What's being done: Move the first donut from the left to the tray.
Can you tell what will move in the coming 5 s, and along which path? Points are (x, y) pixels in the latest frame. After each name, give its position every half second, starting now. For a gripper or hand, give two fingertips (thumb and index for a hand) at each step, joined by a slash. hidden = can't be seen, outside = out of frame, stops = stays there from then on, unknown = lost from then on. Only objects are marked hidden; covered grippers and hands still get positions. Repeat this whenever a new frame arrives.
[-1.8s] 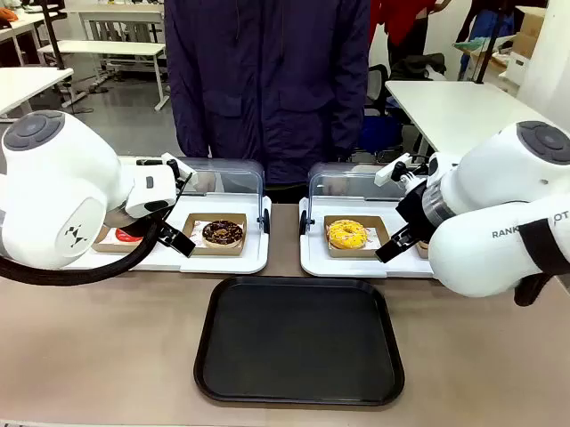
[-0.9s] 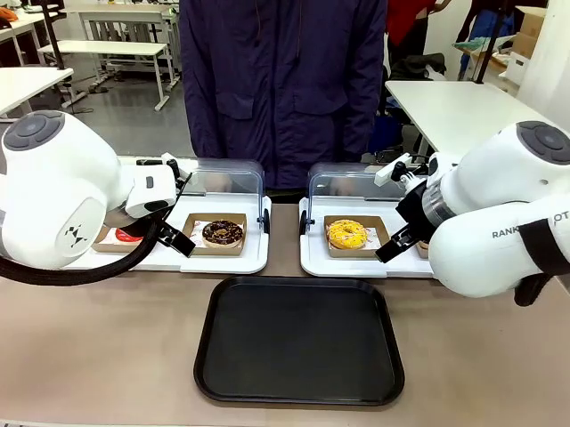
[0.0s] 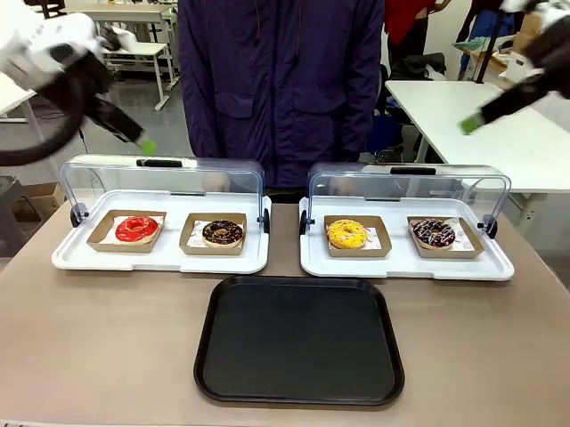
robot's left gripper: (150, 152)/(130, 139) (80, 149)/(81, 139) (78, 152)/(79, 141) (12, 150)/(24, 140) outside/(8, 134) stops
robot's right gripper: (494, 118)/(465, 130) outside outside outside outside stops

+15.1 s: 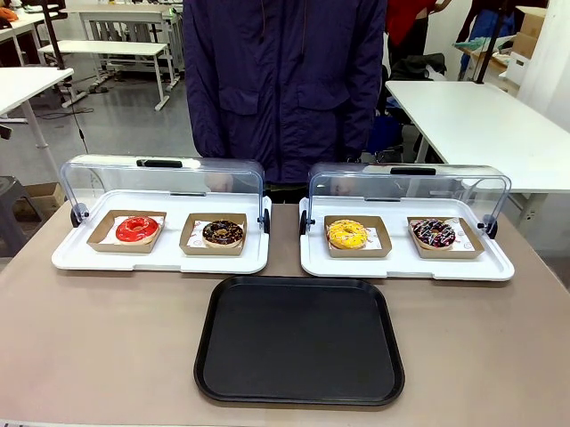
hand on the left: (231, 189)/(224, 195) (231, 189)/(224, 195) (231, 189)/(224, 195) (231, 189)/(224, 195) (218, 179)/(211, 190) (162, 153)/(158, 172) (111, 136)/(106, 158) (114, 139)/(108, 162) stops
hand on the right: (333, 189)/(338, 197) (333, 189)/(338, 197) (333, 189)/(338, 197) (333, 189)/(338, 197) (333, 189)/(338, 197) (332, 189)/(337, 196) (325, 186)/(330, 193) (316, 181)/(320, 189) (316, 181)/(321, 189) (325, 185)/(330, 192) (334, 189)/(339, 196)
robot's left gripper: outside/(9, 135) outside/(9, 135) outside/(9, 135) outside/(9, 135) outside/(9, 135) outside/(9, 135) outside/(9, 135) outside/(9, 135) outside/(9, 135) outside/(18, 151) (8, 207)/(42, 184)

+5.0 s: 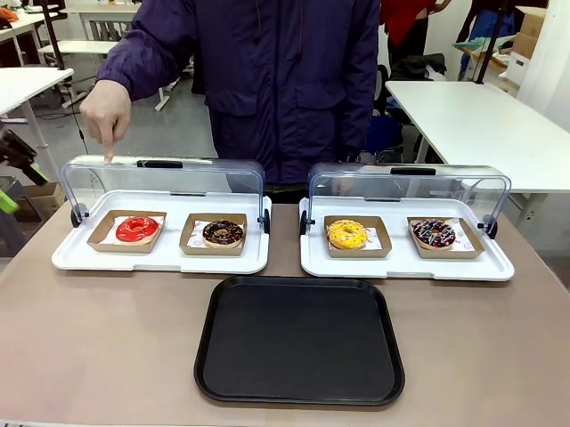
red donut in cardboard box: (128, 230) (128, 230) (128, 230) (128, 230) (128, 230) (128, 230) (128, 230) (129, 230) (131, 230) (132, 230) (133, 217)
hand on the left: (117, 140)/(109, 162) (117, 140)/(109, 162) (117, 140)/(109, 162) (117, 140)/(109, 162) (117, 140)/(109, 162) (117, 140)/(109, 162) (117, 140)/(109, 162) (117, 140)/(109, 162) (117, 140)/(109, 162) (127, 132)/(119, 145) (194, 168)/(187, 176)
robot's left gripper: (8, 207)/(42, 184) (60, 249)/(78, 217) (68, 250)/(84, 218) (84, 254)/(101, 222) (86, 256)/(101, 225) (91, 254)/(107, 224) (93, 261)/(109, 231) (96, 258)/(108, 237) (101, 250)/(104, 244) (103, 250)/(104, 249) (103, 245)/(103, 244)

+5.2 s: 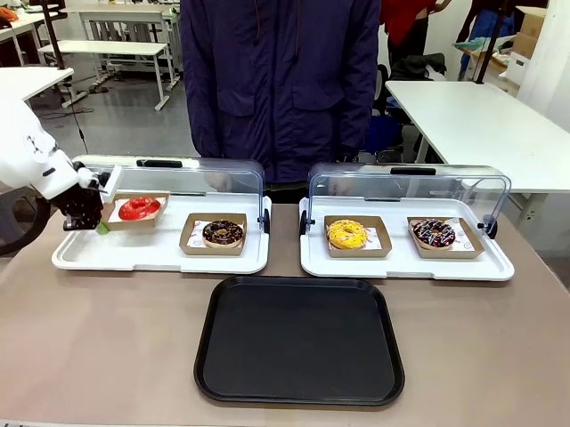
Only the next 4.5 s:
red donut in cardboard box: (133, 211) (155, 205) (180, 217) (203, 226) (226, 235) (283, 286) (292, 315) (293, 332) stops
robot's left gripper: (104, 230)/(105, 229) (122, 219)/(122, 218) (156, 247)/(156, 247) (161, 248)/(161, 247) (197, 264)/(198, 264) (250, 315)/(251, 314) (262, 346)/(262, 345) (265, 366)/(266, 365) (260, 390)/(268, 343) (262, 365)/(267, 317)

